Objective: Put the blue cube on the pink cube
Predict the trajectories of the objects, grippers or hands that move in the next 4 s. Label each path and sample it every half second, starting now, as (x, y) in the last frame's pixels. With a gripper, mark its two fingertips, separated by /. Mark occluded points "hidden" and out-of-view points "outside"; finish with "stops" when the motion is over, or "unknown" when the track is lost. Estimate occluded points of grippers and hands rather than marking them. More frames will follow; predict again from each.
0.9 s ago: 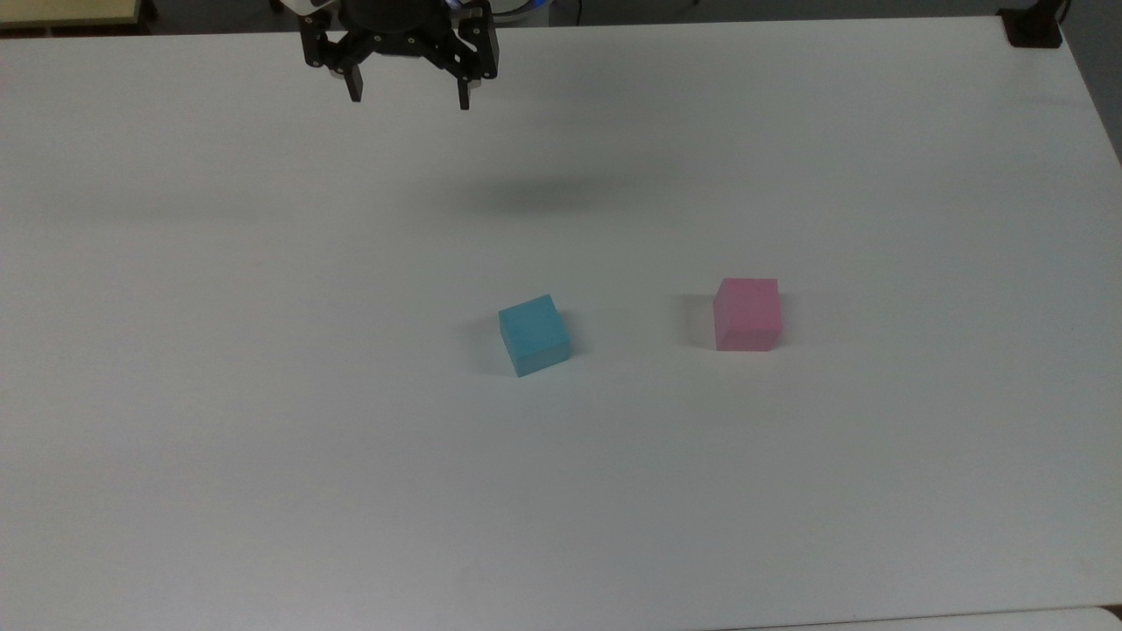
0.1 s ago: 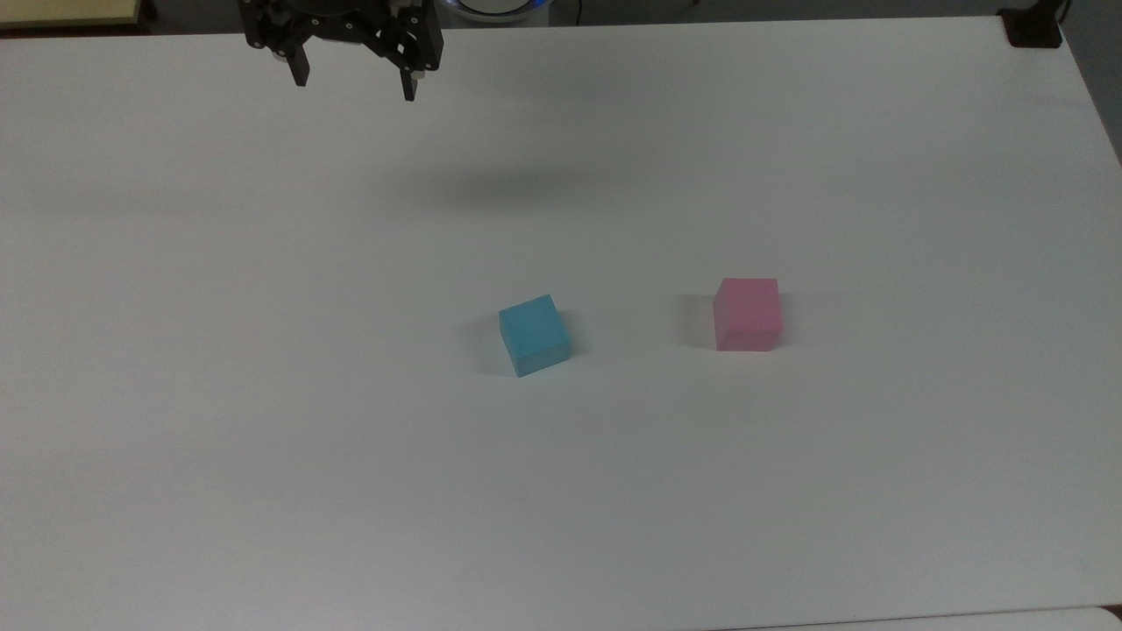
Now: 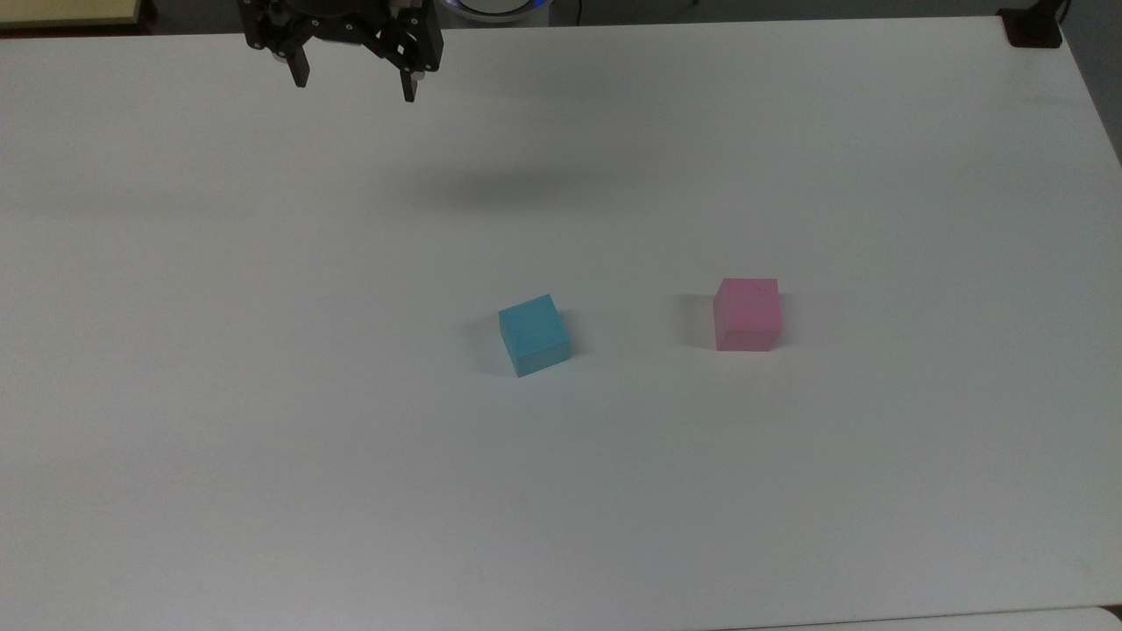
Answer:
blue cube: (535, 335) (535, 335) (535, 335) (543, 333) (598, 324) (693, 298) (770, 287) stops
black two-finger gripper: (300, 86)/(410, 102) (340, 179)/(442, 184) (456, 282)/(544, 270) (495, 340)/(576, 327) (562, 330)/(632, 322) (660, 301)/(729, 300) (735, 290)/(806, 290) (737, 285)/(827, 288) (574, 180)/(678, 178)

